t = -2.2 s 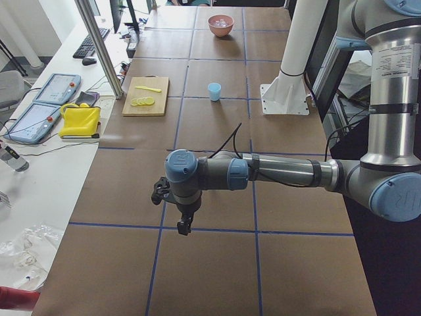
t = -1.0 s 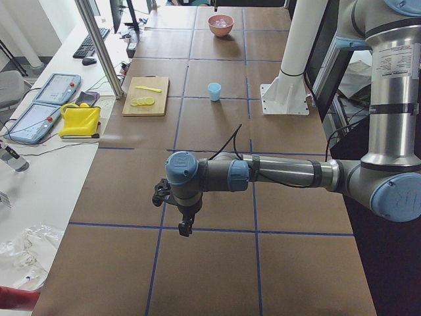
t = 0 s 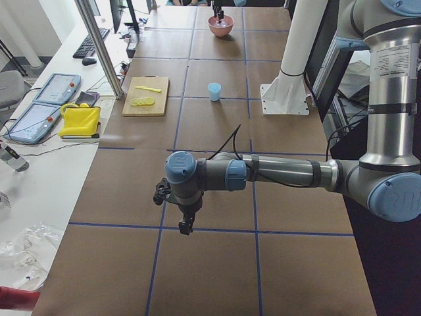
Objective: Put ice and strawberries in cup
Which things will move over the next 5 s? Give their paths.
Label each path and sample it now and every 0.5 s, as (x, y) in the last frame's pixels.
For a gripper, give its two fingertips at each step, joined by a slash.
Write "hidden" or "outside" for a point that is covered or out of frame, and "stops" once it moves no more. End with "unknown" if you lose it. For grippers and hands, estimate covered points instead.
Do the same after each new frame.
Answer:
clear ice cube: (219, 24) (219, 24) (218, 24) (218, 23) (208, 18) (206, 33) (206, 51) (208, 68) (212, 78) hidden hidden
right gripper: (218, 22)/(220, 23) (218, 24)/(220, 24) (218, 23)/(219, 24) (217, 23)/(218, 24) (207, 18)/(209, 18) (206, 33)/(207, 34) (206, 51)/(207, 52) (208, 67)/(208, 69) (212, 78)/(212, 79) (213, 82)/(213, 83) (213, 84)/(213, 85)

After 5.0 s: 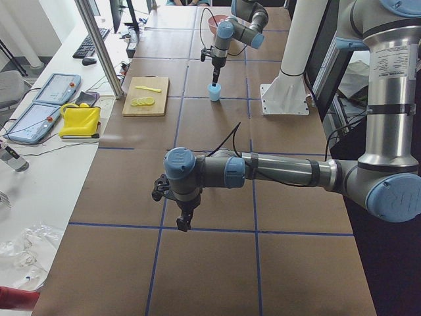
right gripper: (214, 85)/(214, 86) (209, 73)/(209, 74) (205, 61)/(206, 62) (211, 44)/(212, 45) (217, 28)/(219, 28) (221, 17)/(224, 18) (220, 18)/(225, 20) (218, 19)/(227, 22) (219, 21)/(227, 23) stops

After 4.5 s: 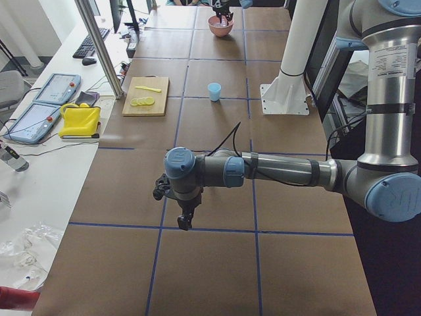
clear ice cube: (224, 24) (223, 23) (222, 22) (222, 21) (219, 33) (215, 45) (213, 58) (213, 70) (212, 83) hidden hidden
right gripper: (220, 23)/(228, 24) (220, 22)/(226, 23) (220, 21)/(224, 22) (220, 20)/(222, 21) (218, 32)/(219, 33) (215, 44)/(216, 46) (213, 57)/(213, 58) (213, 69)/(213, 71) (212, 82)/(212, 84) (212, 85)/(212, 87) (211, 85)/(211, 87)

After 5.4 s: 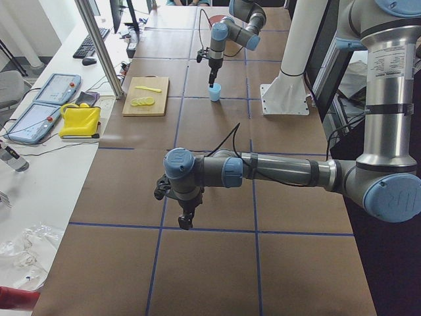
right gripper: (211, 86)/(211, 88) (209, 62)/(209, 64) (207, 38)/(207, 40) (210, 22)/(211, 23) (216, 17)/(217, 18) (220, 18)/(222, 20) (221, 19)/(225, 21) (219, 19)/(225, 22) (221, 20)/(224, 22) (221, 22)/(223, 23) (217, 25)/(218, 26)

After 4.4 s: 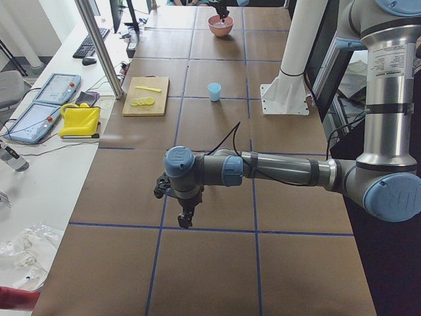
clear ice cube: (222, 22) (218, 25) (213, 27) (212, 40) (212, 63) (213, 78) (214, 84) hidden hidden hidden hidden
right gripper: (222, 21)/(224, 22) (218, 24)/(219, 25) (213, 27)/(214, 28) (212, 40)/(212, 41) (212, 62)/(212, 63) (213, 77)/(213, 79) (214, 83)/(214, 85) (214, 85)/(214, 86) (214, 86)/(214, 88) (211, 83)/(211, 85) (209, 80)/(209, 82)

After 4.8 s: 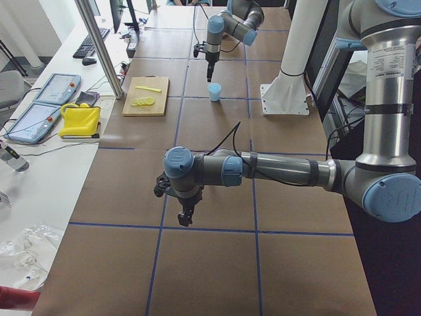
left gripper: (185, 226)/(189, 223) (178, 221)/(183, 218) (171, 215)/(176, 213) (164, 210)/(169, 208) (178, 192)/(182, 189) (192, 183)/(195, 179) (205, 181)/(208, 175) (206, 181)/(209, 175) (207, 182)/(209, 174) (208, 178)/(209, 175) (208, 170)/(209, 167)

